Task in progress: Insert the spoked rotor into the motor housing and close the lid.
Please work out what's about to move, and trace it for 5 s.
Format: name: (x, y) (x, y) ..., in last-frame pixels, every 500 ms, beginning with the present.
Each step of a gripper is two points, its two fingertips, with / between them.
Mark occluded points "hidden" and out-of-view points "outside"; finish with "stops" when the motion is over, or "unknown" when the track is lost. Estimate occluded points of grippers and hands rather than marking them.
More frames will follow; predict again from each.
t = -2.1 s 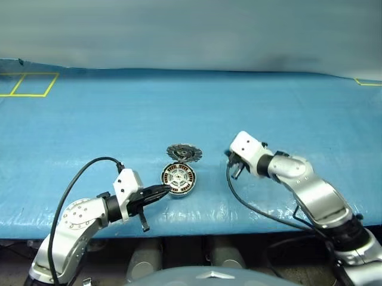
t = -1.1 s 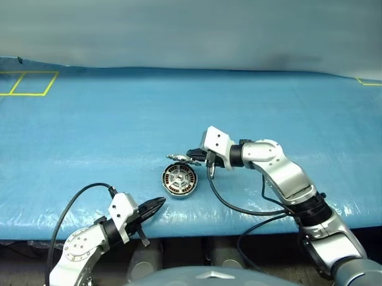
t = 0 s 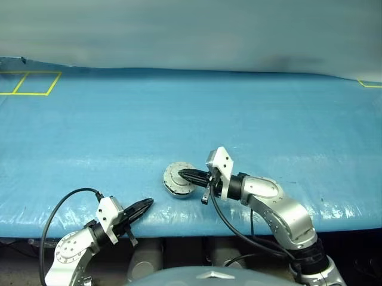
left gripper: (153, 199)/(153, 201) (157, 189)/(158, 191) (158, 188)/(159, 190) (159, 188)/(161, 189) (159, 187)/(160, 189) (159, 186)/(160, 189) (156, 179)/(157, 182) (158, 167)/(159, 170) (161, 155)/(162, 157) (161, 162)/(161, 164) (165, 168)/(165, 170)
right gripper: (178, 173)/(179, 171) (176, 171)/(191, 157) (168, 179)/(186, 160) (169, 179)/(183, 165) (168, 180)/(182, 165) (167, 181)/(181, 165) stops

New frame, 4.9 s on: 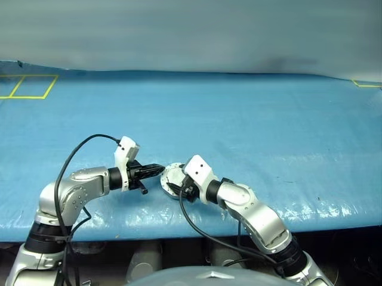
round metal motor housing with hinged lid: (178, 181) (180, 181) (181, 182) (183, 182) (184, 182) (183, 182) (181, 182) (181, 174) (179, 154) (176, 143) (172, 145)
left gripper: (164, 167)/(165, 169) (168, 172)/(168, 175) (169, 172)/(169, 175) (171, 173)/(171, 175) (172, 173)/(172, 175) (171, 173)/(171, 176) (170, 167)/(171, 169) (161, 157)/(161, 160) (156, 148)/(156, 154) (157, 144)/(159, 156) (159, 144)/(161, 159)
right gripper: (167, 183)/(180, 166) (168, 182)/(181, 167) (175, 183)/(184, 176) (183, 183)/(188, 185) (188, 184)/(191, 192) (190, 186)/(193, 194) (190, 186)/(192, 193) (191, 176)/(193, 183) (190, 156)/(192, 163) (187, 146)/(190, 154) (183, 147)/(186, 155)

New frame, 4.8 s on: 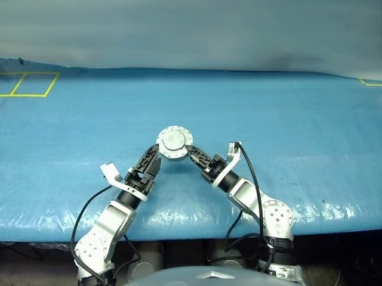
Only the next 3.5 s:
round metal motor housing with hinged lid: (175, 142) (168, 148) (161, 154) (157, 143) (148, 128) (141, 117) (136, 122) (140, 124)
left gripper: (158, 144)/(161, 158) (160, 145)/(161, 160) (161, 145)/(162, 162) (157, 135)/(157, 150) (150, 120)/(151, 134) (143, 110)/(143, 123) (142, 126)/(134, 137) (149, 169)/(130, 167)
right gripper: (185, 145)/(188, 153) (179, 150)/(183, 158) (174, 155)/(177, 163) (182, 162)/(191, 164) (191, 168)/(207, 163) (197, 174)/(219, 163) (196, 177)/(218, 167) (204, 173)/(225, 163)

